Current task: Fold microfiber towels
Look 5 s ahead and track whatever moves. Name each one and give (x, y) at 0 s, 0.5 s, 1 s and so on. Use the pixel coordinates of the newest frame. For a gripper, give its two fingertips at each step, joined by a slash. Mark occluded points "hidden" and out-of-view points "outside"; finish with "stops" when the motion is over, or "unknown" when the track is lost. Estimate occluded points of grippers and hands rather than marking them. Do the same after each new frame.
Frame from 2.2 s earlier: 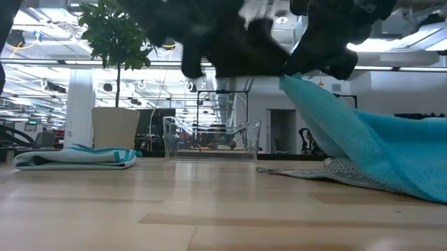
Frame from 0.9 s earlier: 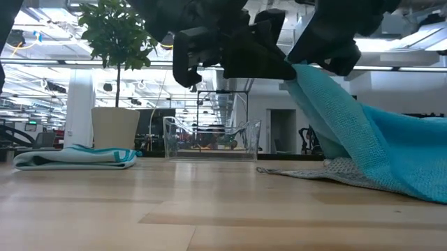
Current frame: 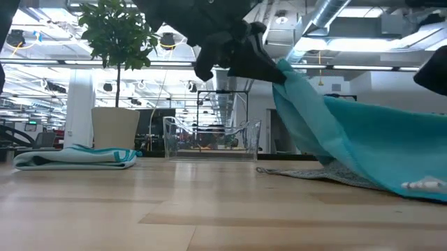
teal microfiber towel: (381, 139) (376, 145) (374, 146) (359, 134) (323, 104) (286, 73) (253, 60) (225, 45) (223, 47) (238, 81) (240, 86)
robot's left gripper: (284, 81)/(284, 81) (276, 91)/(276, 91) (273, 95)/(273, 95) (273, 95)/(273, 96) (268, 86)/(268, 87) (207, 7)/(207, 7) (181, 11)/(181, 11) outside outside (198, 9)/(198, 9) (193, 20)/(193, 20)
robot's right gripper: outside outside outside outside outside/(446, 150) outside (300, 4)/(300, 3) outside outside outside outside

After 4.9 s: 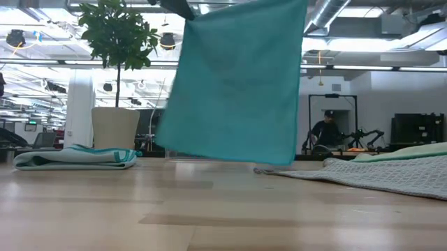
teal microfiber towel: (236, 85) (248, 91) (249, 106) (248, 127) (249, 146) (249, 152) (249, 155) (248, 159) (245, 165) stops
robot's left gripper: (192, 19)/(192, 19) (178, 46)/(178, 46) (138, 51)/(138, 51) (161, 78)/(161, 78) (171, 126)/(171, 126) (170, 127)/(170, 127) (170, 127)/(170, 127) (172, 127)/(173, 131) (178, 124)/(176, 127) (168, 150)/(163, 153) (156, 156)/(152, 158)
robot's right gripper: outside outside outside (339, 62)/(339, 63) (336, 106)/(336, 106) (334, 120)/(334, 120) (331, 125)/(332, 125) (331, 127)/(333, 127) (318, 108)/(317, 111) (359, 103)/(343, 108) (352, 192)/(339, 182)

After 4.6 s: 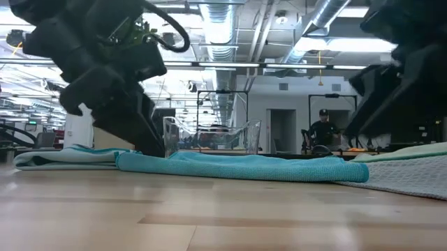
teal microfiber towel: (244, 167) (246, 167) (248, 168) (246, 168) (226, 158) (204, 148) (186, 142) (158, 143) (144, 146) (150, 151) (155, 157)
gray waffle-weave towel: (398, 176) (401, 175) (404, 174) (405, 175) (387, 153) (363, 139) (343, 143) (313, 151) (293, 155) (292, 159) (290, 162)
light green towel: (413, 152) (413, 152) (413, 152) hidden hidden hidden hidden (441, 142) hidden hidden hidden
robot's left gripper: (163, 153)/(159, 155) (156, 156)/(152, 158) (167, 145)/(163, 146) (161, 150)/(155, 152) (162, 150)/(156, 151) (163, 149)/(158, 150) (158, 128)/(154, 128) (139, 109)/(135, 107) (130, 113)/(126, 113) (121, 104)/(118, 104) (118, 103)/(116, 101)
robot's right gripper: (365, 134)/(346, 134) (357, 194)/(344, 185) (370, 155)/(355, 151) (368, 189)/(358, 182) (325, 128)/(323, 128) (272, 99)/(271, 99) (237, 82)/(237, 82) (169, 80)/(169, 79) (128, 93)/(128, 92) (128, 91)/(128, 90) (125, 101)/(128, 99)

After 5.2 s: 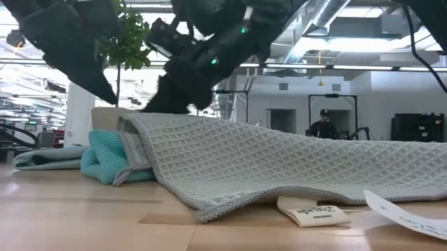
teal microfiber towel: (157, 159) (159, 159) (164, 159) (166, 159) (167, 160) (170, 162) (186, 164) (251, 164) stops
gray waffle-weave towel: (290, 164) (292, 167) (321, 151) (360, 155) (377, 160) stops
robot's left gripper: (116, 102)/(113, 99) (125, 93)/(123, 90) (132, 87)/(131, 83) (135, 84)/(134, 80) (128, 91)/(127, 86) (100, 99)/(97, 94) (103, 96)/(103, 88) (144, 110)/(142, 106) (158, 131)/(151, 135) (183, 144)/(179, 149) (166, 178)/(165, 180)
robot's right gripper: (133, 124)/(136, 121) (217, 134)/(211, 133) (297, 124)/(297, 123) (391, 41)/(388, 43) (234, 79)/(240, 79) (127, 124)/(134, 121) (159, 176)/(161, 175) (253, 129)/(244, 130) (202, 105)/(202, 106) (196, 145)/(200, 142) (182, 125)/(189, 124)

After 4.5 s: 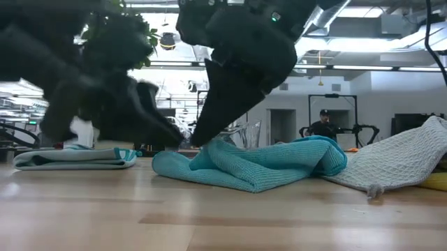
teal microfiber towel: (251, 164) (253, 164) (254, 165) (255, 165) (270, 166) (279, 165) (279, 164) (279, 164) stops
robot's left gripper: (183, 144)/(179, 149) (166, 178)/(165, 180) (163, 180)/(163, 181) (161, 178)/(160, 179) (152, 102)/(149, 101) (156, 127)/(129, 146) (153, 176)/(122, 198) (138, 189)/(132, 192) (137, 190)/(135, 191) (133, 194)/(133, 194) (133, 194)/(133, 194)
robot's right gripper: (196, 145)/(200, 142) (182, 125)/(189, 124) (195, 174)/(203, 167) (214, 147)/(215, 147) (292, 129)/(292, 129) (358, 120)/(356, 120) (407, 92)/(402, 95) (381, 101)/(327, 104) (398, 22)/(307, 18) (345, 80)/(278, 67) (348, 102)/(280, 88)

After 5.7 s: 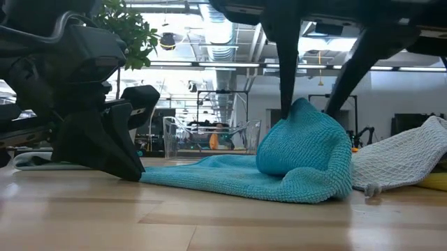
teal microfiber towel: (275, 162) (265, 139) (248, 93) (229, 42) (218, 61) (223, 91) (236, 140) (236, 161) (236, 170) stops
robot's left gripper: (134, 193)/(134, 193) (141, 180)/(141, 180) (165, 103)/(165, 103) outside outside (96, 1)/(96, 1) (142, 107)/(142, 107) (160, 110)/(159, 110) (160, 99)/(149, 90) (137, 140)/(132, 138) (132, 143)/(130, 142)
robot's right gripper: (327, 126)/(286, 117) (277, 84)/(276, 83) outside outside outside outside (334, 97)/(335, 97) (332, 121)/(334, 113) (274, 53)/(280, 59) (129, 74)/(141, 77) (91, 135)/(106, 128)

